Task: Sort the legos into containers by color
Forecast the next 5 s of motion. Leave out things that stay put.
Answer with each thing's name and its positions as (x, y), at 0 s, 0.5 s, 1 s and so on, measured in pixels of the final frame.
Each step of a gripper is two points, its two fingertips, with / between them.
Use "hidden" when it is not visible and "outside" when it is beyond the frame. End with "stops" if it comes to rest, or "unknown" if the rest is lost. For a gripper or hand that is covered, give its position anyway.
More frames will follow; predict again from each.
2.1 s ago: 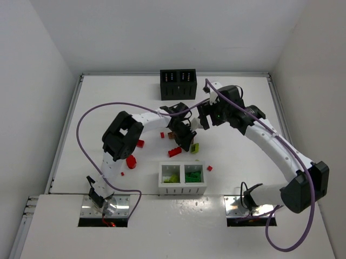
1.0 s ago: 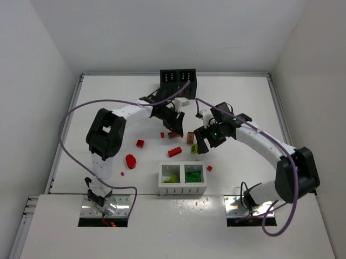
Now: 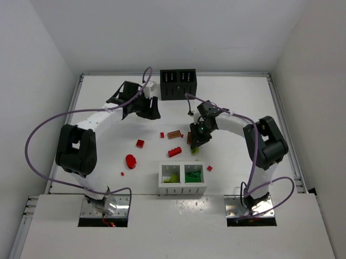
lime green brick: (194, 149) (182, 133) (178, 152) (174, 169) (173, 178) stops
robot's left gripper: (152, 114)/(160, 117) (151, 118)/(159, 120) (147, 119)/(158, 123) (143, 123)/(154, 128) (143, 124)/(154, 130) (142, 101)/(154, 107) (141, 111)/(151, 117) (139, 116)/(149, 122) (138, 119)/(147, 125) stops
robot's right gripper: (193, 147)/(195, 146) (180, 127)/(182, 124) (170, 154)/(171, 151) (170, 166)/(170, 162) (170, 157)/(172, 147) (202, 126)/(208, 122) (208, 142)/(211, 137) (206, 152)/(207, 146) (200, 156)/(202, 150) (198, 161)/(200, 155) (195, 162)/(197, 156)

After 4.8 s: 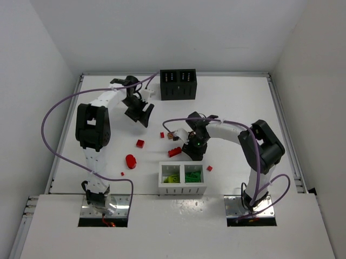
robot's left gripper: (137, 121)/(147, 126) (137, 122)/(147, 127) (137, 124)/(147, 129) (138, 124)/(147, 129) (138, 124)/(147, 129) (138, 124)/(148, 129) (136, 125)/(146, 130) (132, 120)/(145, 125) (128, 117)/(142, 122) (129, 113)/(143, 117) (125, 121)/(140, 124)
robot's right gripper: (195, 163)/(197, 156) (195, 159)/(196, 156) (195, 161)/(197, 156) (196, 161)/(198, 155) (198, 161)/(200, 158) (199, 160)/(200, 158) (198, 147)/(200, 145) (192, 136)/(194, 134) (189, 139)/(189, 138) (184, 137)/(183, 135) (180, 144)/(179, 141)

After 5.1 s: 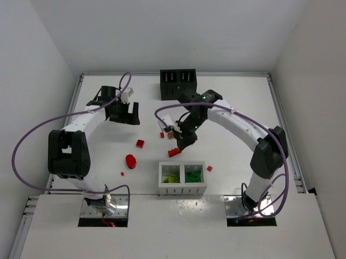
rounded red brick: (131, 161) (131, 161) (131, 161) (131, 161) (131, 161) (131, 161) (131, 162) (131, 161) (135, 155) (142, 139) (157, 101)
robot's left gripper: (124, 120)/(139, 123) (116, 127)/(132, 129) (115, 131)/(130, 134) (117, 138)/(131, 144) (121, 143)/(132, 150) (126, 152)/(134, 164) (127, 152)/(134, 165) (127, 155)/(133, 168) (127, 158)/(132, 169) (132, 153)/(134, 158) (151, 103)/(155, 108)
robot's right gripper: (180, 149)/(179, 147) (176, 163)/(174, 160) (175, 174)/(170, 166) (166, 149)/(167, 140) (179, 121)/(186, 115) (182, 124)/(189, 118) (184, 126)/(191, 120) (185, 126)/(193, 119) (185, 126)/(193, 119) (186, 126)/(193, 120) (189, 121)/(197, 115)

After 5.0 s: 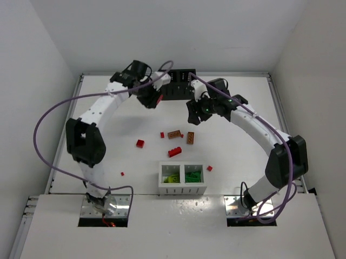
rounded red brick: (158, 100) (169, 78) (170, 71) hidden hidden hidden hidden hidden hidden hidden hidden
robot's left gripper: (151, 103)/(155, 108) (162, 83)/(167, 87) (165, 73)/(170, 76) (163, 74)/(173, 80) (146, 70)/(159, 75) (102, 89)/(118, 89) (105, 100)/(120, 100) (107, 100)/(122, 101) (109, 100)/(123, 100) (109, 100)/(123, 101) (109, 105)/(123, 106)
robot's right gripper: (189, 121)/(197, 115) (194, 109)/(203, 104) (197, 108)/(205, 105) (194, 104)/(203, 100) (179, 119)/(187, 107) (177, 139)/(181, 125) (176, 136)/(179, 125) (177, 135)/(177, 135) (174, 137)/(177, 128) (171, 139)/(178, 133) (168, 139)/(176, 134)

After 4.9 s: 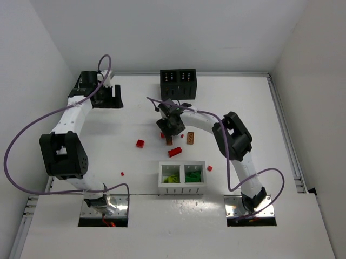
flat brown brick: (169, 139) (169, 139) (179, 126) hidden hidden hidden hidden hidden hidden hidden hidden
robot's left gripper: (109, 105)/(123, 106) (108, 106)/(122, 107) (109, 105)/(123, 106) (116, 101)/(130, 102) (117, 101)/(130, 102) (121, 108)/(132, 111) (132, 132)/(141, 139) (135, 140)/(144, 147) (137, 143)/(144, 148) (139, 141)/(145, 144) (143, 141)/(146, 143)
robot's right gripper: (168, 139)/(177, 134) (170, 137)/(171, 136) (179, 127)/(180, 126) (186, 66)/(189, 65) (190, 72)/(192, 71) (189, 71)/(194, 69) (187, 78)/(193, 76) (192, 89)/(200, 87) (190, 115)/(205, 110) (189, 130)/(203, 126) (187, 130)/(202, 126)

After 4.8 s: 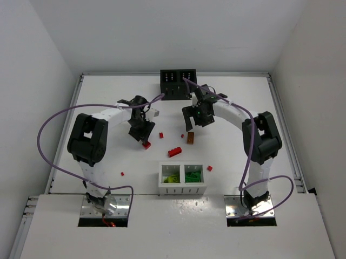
flat brown brick: (190, 138) (190, 138) (190, 138) (190, 138) (191, 138) (193, 128) (194, 112) hidden hidden hidden hidden
square red brick: (146, 145) (147, 142) (144, 138) (145, 128) (151, 106) (165, 82) (173, 72) hidden hidden hidden hidden
robot's left gripper: (140, 141)/(146, 144) (145, 142)/(146, 142) (142, 137)/(142, 137) (142, 129)/(142, 129) (146, 109)/(146, 109) (161, 80)/(161, 80) (170, 71)/(171, 71) (165, 72)/(174, 74) (140, 66)/(157, 70) (133, 96)/(148, 101) (145, 114)/(157, 122)
robot's right gripper: (187, 130)/(202, 126) (187, 131)/(202, 127) (186, 132)/(201, 128) (185, 140)/(198, 135) (189, 138)/(193, 137) (192, 133)/(197, 132) (192, 112)/(197, 110) (192, 81)/(197, 80) (184, 73)/(189, 72) (185, 68)/(190, 67) (183, 71)/(195, 69)

